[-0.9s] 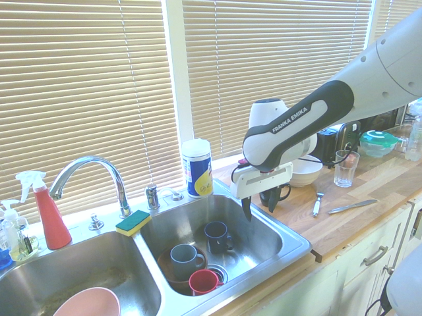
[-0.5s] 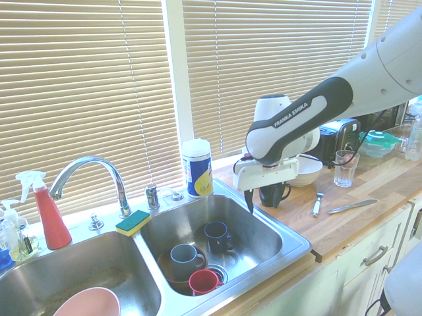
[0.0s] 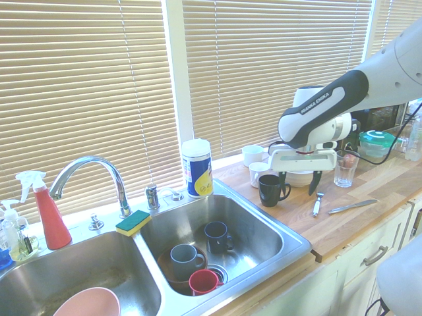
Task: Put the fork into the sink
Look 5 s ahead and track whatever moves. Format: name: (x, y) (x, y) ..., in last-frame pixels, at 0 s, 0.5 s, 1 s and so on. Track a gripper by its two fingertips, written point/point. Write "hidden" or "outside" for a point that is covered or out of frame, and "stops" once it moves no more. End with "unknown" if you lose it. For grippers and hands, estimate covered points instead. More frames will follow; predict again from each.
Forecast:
silver fork: (318, 200) (318, 200) (318, 200) (318, 200) (314, 199) (311, 198) (289, 181) (228, 202) (206, 231) (211, 246) (217, 256)
robot gripper: (284, 194)/(310, 196) (304, 201)/(329, 203) (303, 203)/(328, 205) (304, 205)/(322, 207) (307, 207)/(314, 209) (310, 205)/(316, 205) (290, 187)/(296, 187) (230, 208)/(236, 205) (206, 236)/(210, 234) (214, 250)/(219, 247) (219, 262)/(224, 258)

